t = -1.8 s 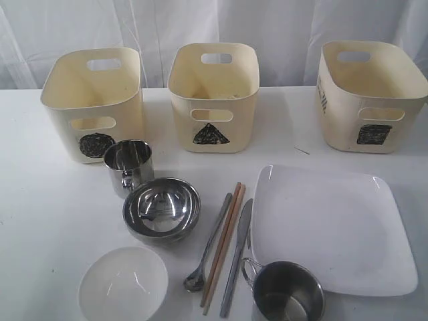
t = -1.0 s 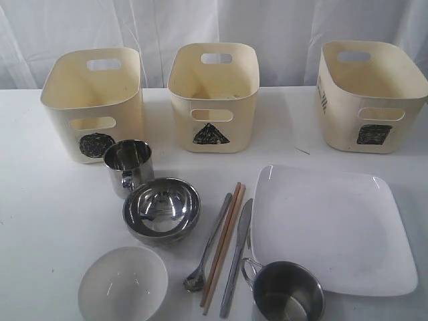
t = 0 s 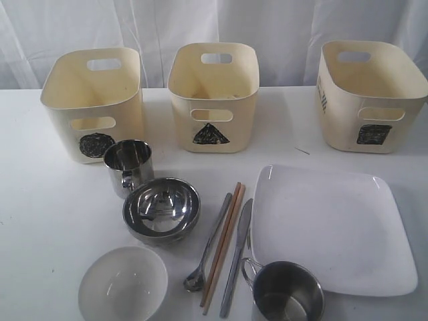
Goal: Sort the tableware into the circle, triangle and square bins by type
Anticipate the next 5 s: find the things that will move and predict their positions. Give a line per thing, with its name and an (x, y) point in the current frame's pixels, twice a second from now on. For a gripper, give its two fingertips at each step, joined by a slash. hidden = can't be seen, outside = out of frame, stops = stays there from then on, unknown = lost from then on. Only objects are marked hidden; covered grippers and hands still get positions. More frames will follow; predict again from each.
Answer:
robot's left gripper: outside (4, 53)/(6, 52) (3, 60)/(6, 61) (28, 129)/(31, 130) (81, 127)/(114, 125) (91, 149)/(124, 147) (99, 146)/(131, 145) (101, 162)/(133, 160) (108, 160)/(139, 159) (110, 160)/(139, 160) (117, 167)/(132, 167)

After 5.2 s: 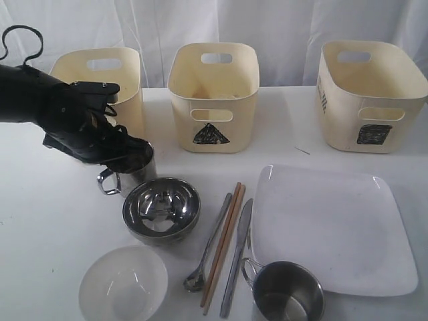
small steel mug: (132, 169) (105, 140) (94, 72) (79, 46) (78, 59) (89, 84) (89, 98) stops
robot's left gripper: (117, 160)/(124, 160) (84, 125)/(93, 126) (71, 67)/(80, 68) (46, 6)/(55, 8) (62, 48)/(69, 49) (77, 78)/(93, 79) (75, 64)/(101, 66) (57, 123)/(88, 126) (58, 215)/(100, 226) (54, 236)/(97, 248) (63, 253)/(104, 265)

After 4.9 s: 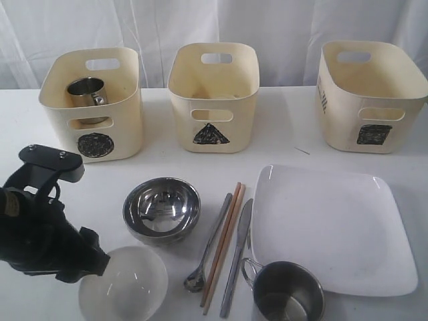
white round bowl: (124, 286) (124, 286) (124, 286) (122, 285) (96, 185) (77, 86) (85, 57) (101, 71) (107, 88) (90, 115) (90, 115)
robot's left gripper: (61, 249)/(103, 262) (69, 259)/(107, 273) (77, 268)/(113, 282) (92, 279)/(104, 283) (77, 228)/(85, 231) (43, 58)/(51, 59) (61, 52)/(68, 52) (84, 69)/(90, 69) (93, 81)/(99, 82) (74, 75)/(96, 76) (63, 89)/(86, 90)

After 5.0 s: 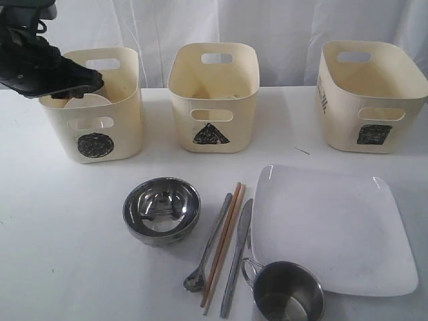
steel bowl: (162, 211) (162, 211) (162, 211) (162, 211) (162, 211) (158, 176) (85, 36) (93, 72) (96, 97) (93, 114) (93, 116)
robot's left gripper: (64, 91)/(88, 92) (95, 173)/(126, 179) (95, 182)/(132, 188) (110, 193)/(150, 199) (120, 202)/(159, 208) (135, 195)/(143, 197) (53, 15)/(62, 15) (73, 58)/(80, 60) (77, 82)/(86, 84) (57, 52)/(83, 59) (132, 122)/(158, 131)

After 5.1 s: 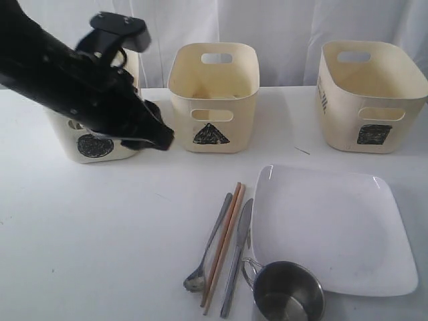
steel mug with wire handle: (287, 297) (287, 297) (287, 297) (287, 297) (287, 297) (287, 297) (287, 297) (287, 297) (282, 290) (274, 278) (211, 194)
robot's left gripper: (148, 135)/(174, 146) (208, 189)/(238, 211) (250, 205)/(275, 236) (250, 227)/(272, 260) (266, 239)/(288, 274) (268, 249)/(290, 285) (266, 254)/(287, 291) (265, 259)/(285, 295) (270, 271)/(273, 278) (268, 250)/(271, 257) (196, 120)/(200, 124)

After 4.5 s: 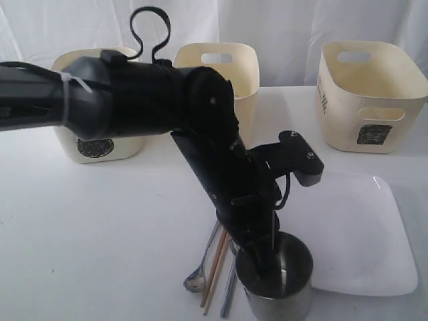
steel mug with wire handle: (274, 278) (211, 194) (148, 109) (97, 46) (96, 67) (103, 104) (114, 99) stops
robot's left gripper: (268, 250)/(271, 257) (196, 120)/(200, 124) (96, 9)/(102, 11) (82, 41)/(87, 43) (84, 57)/(89, 58) (72, 52)/(100, 60) (59, 35)/(89, 38) (20, 83)/(56, 82) outside/(27, 127) outside/(26, 146) outside/(23, 171)

